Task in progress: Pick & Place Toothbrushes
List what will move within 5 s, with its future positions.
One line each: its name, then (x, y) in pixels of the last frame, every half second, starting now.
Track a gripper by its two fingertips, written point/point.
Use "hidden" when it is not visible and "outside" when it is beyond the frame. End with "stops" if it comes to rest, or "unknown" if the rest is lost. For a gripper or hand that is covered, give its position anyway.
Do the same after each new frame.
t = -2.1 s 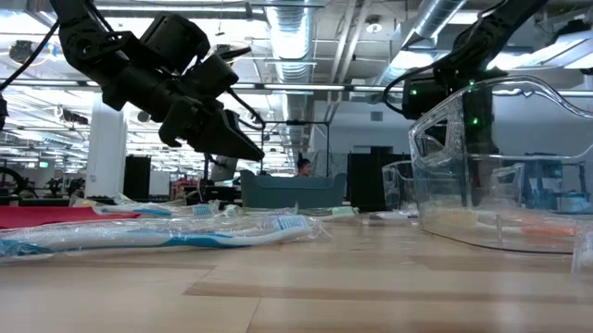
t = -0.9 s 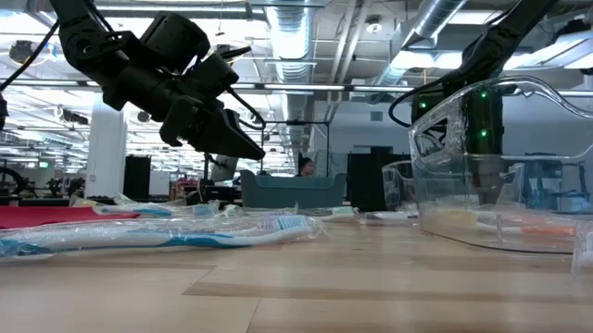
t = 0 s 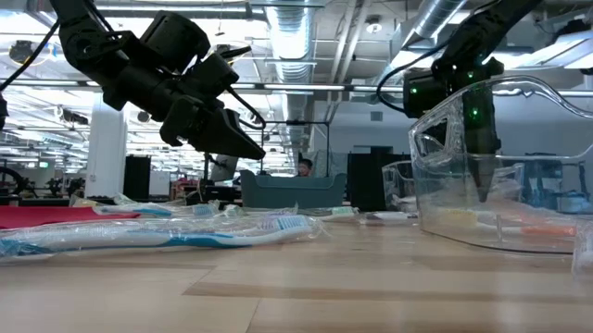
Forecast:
wrapped purple and white toothbrush: (450, 202) (446, 199) (442, 196) (432, 192) (422, 202) (417, 214) (417, 214) (417, 214) (417, 214) (416, 199) (408, 179)
robot's right gripper: (477, 201)/(477, 201) (462, 199)/(462, 199) (461, 195)/(462, 195) (458, 200)/(459, 200) (452, 199)/(452, 199) (438, 197)/(439, 196) (425, 219)/(427, 216) (418, 220)/(420, 218) (420, 222)/(422, 220) (423, 210)/(423, 209) (404, 181)/(404, 181)

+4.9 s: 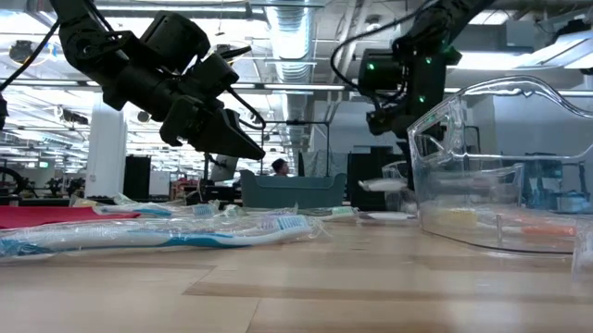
wrapped purple and white toothbrush: (414, 185) (384, 154) (365, 148) (352, 117) (340, 85) (327, 54) hidden hidden hidden (289, 2) (278, 0)
robot's left gripper: (264, 154)/(261, 156) (264, 154)/(261, 156) (264, 155)/(261, 156) (263, 155)/(261, 157) (266, 149)/(263, 150) (277, 83)/(274, 79) outside outside outside outside outside
robot's right gripper: (411, 188)/(411, 188) (379, 158)/(379, 158) (357, 149)/(357, 149) (313, 120)/(314, 120) (290, 80)/(290, 81) (309, 24)/(309, 25) outside outside outside outside outside

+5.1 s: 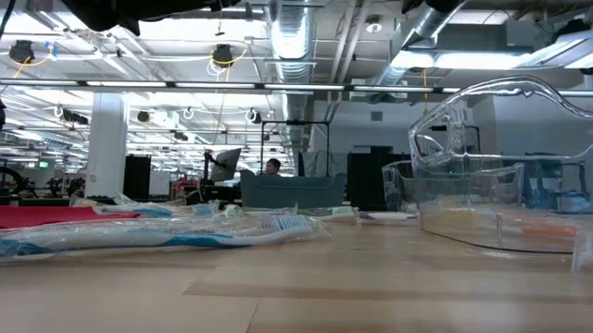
wrapped purple and white toothbrush: (275, 0) (266, 0) (266, 0) (267, 0) (268, 4) (268, 18) (260, 61) (265, 110) (268, 112) (275, 106) (283, 99)
robot's left gripper: outside outside outside outside outside (276, 23)/(276, 24) (257, 71)/(256, 71) (259, 133)/(258, 133) (257, 124)/(256, 124) (267, 117)/(266, 117) (276, 109)/(276, 110)
robot's right gripper: outside outside outside outside outside outside (315, 15)/(322, 23) (300, 64)/(309, 69) (286, 87)/(294, 92) (284, 94)/(293, 98) (285, 94)/(293, 98)

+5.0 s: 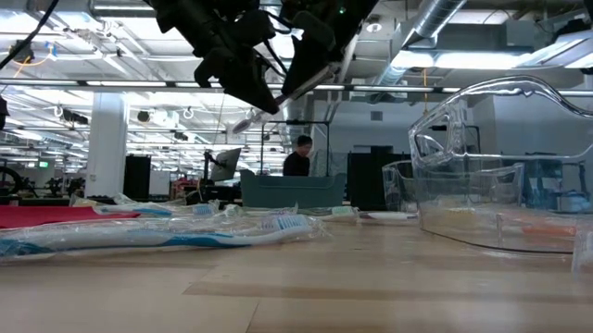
wrapped purple and white toothbrush: (283, 99) (283, 99) (284, 98) (290, 103) (296, 107) (353, 105) (425, 115) (449, 156) (454, 186) (453, 198) (452, 205)
robot's left gripper: (276, 109)/(276, 110) (276, 109)/(276, 109) (276, 109)/(276, 109) (277, 109)/(276, 110) (281, 84)/(277, 85) (249, 16)/(242, 14) outside stops
robot's right gripper: (285, 94)/(293, 98) (291, 98)/(295, 100) (295, 100)/(297, 101) (298, 102)/(298, 102) (304, 106)/(305, 106) (350, 104)/(350, 104) (427, 117)/(428, 117) (437, 156)/(437, 156) (444, 191)/(444, 191) (444, 204)/(450, 203) (438, 180)/(447, 178)

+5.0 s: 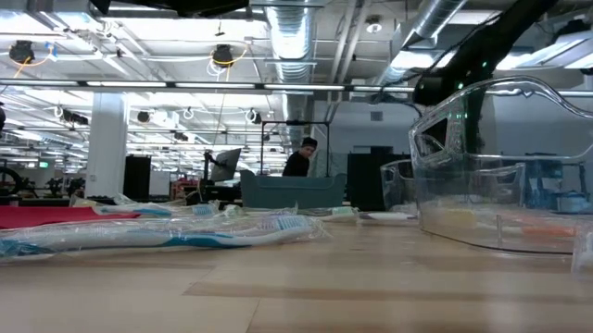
wrapped orange and white toothbrush: (510, 217) (510, 217) (510, 217) (510, 217) (510, 217) (510, 217) (509, 217) (507, 215) (503, 206) (487, 149) (503, 95)
robot's right gripper: (438, 180)/(447, 178) (425, 120)/(434, 121) (409, 98)/(418, 106) (489, 127)/(495, 134) (503, 175)/(518, 179) (507, 204)/(524, 205) (502, 229)/(517, 227) (491, 223)/(502, 222) (499, 220)/(501, 219) (480, 156)/(480, 156) (472, 95)/(472, 95)

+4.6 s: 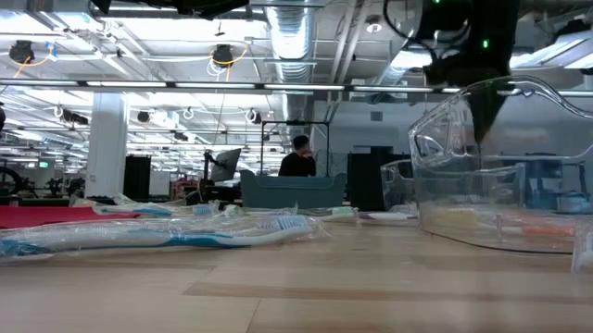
wrapped orange and white toothbrush: (484, 136) (507, 85) (543, 74) (568, 100) (573, 153) (581, 195) (570, 207) (560, 218) (553, 225) stops
robot's left gripper: outside (247, 0)/outside (247, 1)/outside (247, 2)/outside (247, 4)/outside (247, 3)/outside (247, 3)/outside (247, 3)/outside (246, 8)/(240, 2) (244, 16)/(237, 8) (243, 18)/(237, 9)
robot's right gripper: (475, 140)/(475, 140) (483, 87)/(483, 87) (586, 55)/(585, 56) (575, 120)/(573, 120) outside outside outside (524, 121)/(518, 117) (415, 59)/(417, 56) (357, 52)/(359, 50) outside

